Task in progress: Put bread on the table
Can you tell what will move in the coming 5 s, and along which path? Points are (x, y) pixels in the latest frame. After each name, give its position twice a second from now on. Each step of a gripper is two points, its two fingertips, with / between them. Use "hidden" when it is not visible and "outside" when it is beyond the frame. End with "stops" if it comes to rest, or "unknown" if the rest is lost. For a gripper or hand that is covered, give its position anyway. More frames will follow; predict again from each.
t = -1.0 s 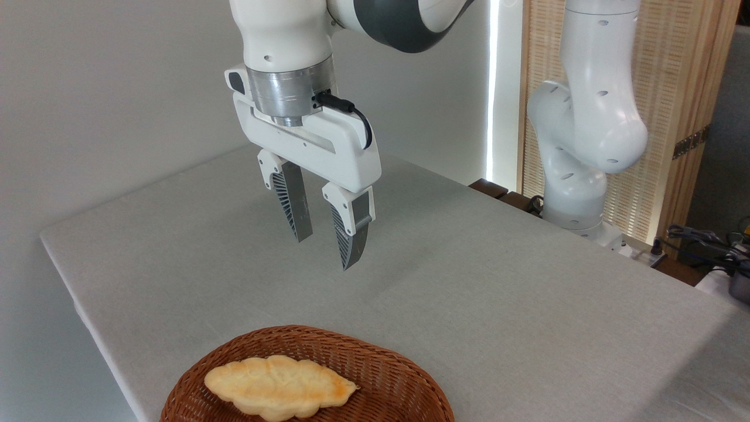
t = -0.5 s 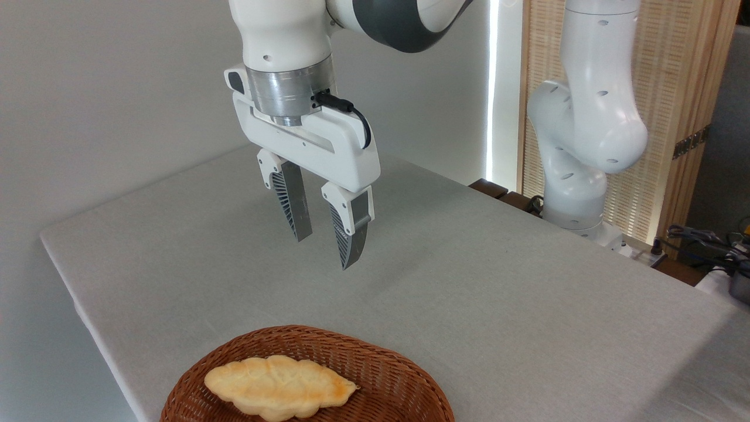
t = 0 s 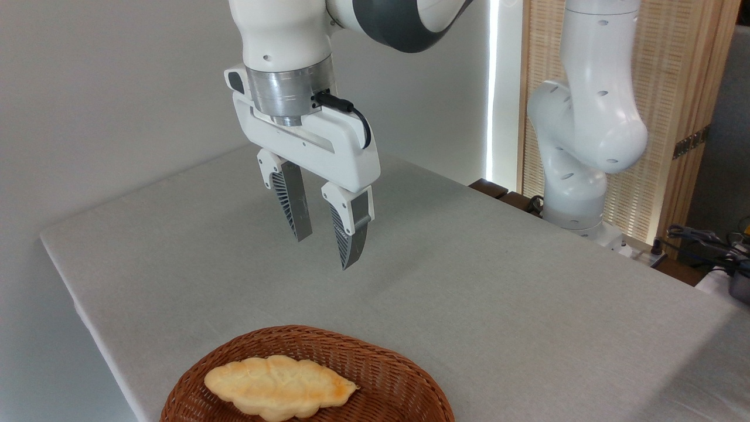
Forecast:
robot gripper: (305, 238)/(350, 266) (305, 238)/(350, 266) (305, 238)/(350, 266) (305, 238)/(350, 266) (305, 238)/(350, 266) (305, 238)/(350, 266) (304, 238)/(349, 266) (275, 278)/(320, 311) (274, 340)/(312, 378) (290, 357)/(314, 400) (292, 367)/(308, 403)

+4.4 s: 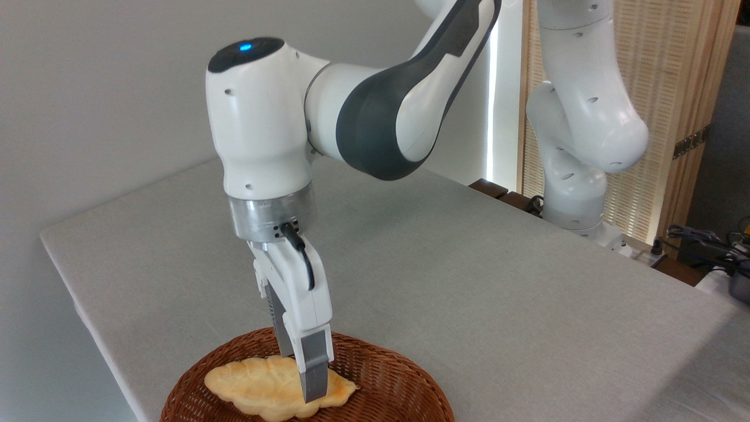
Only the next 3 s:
golden bread: (280, 387) (281, 385) (281, 383) (286, 354) (293, 306) (316, 293) (348, 302)
robot gripper: (289, 355)/(315, 400) (291, 365)/(309, 402) (293, 375)/(304, 405) (299, 350)/(305, 374) (306, 302)/(312, 321) (315, 268)/(331, 287) (324, 243)/(357, 266)

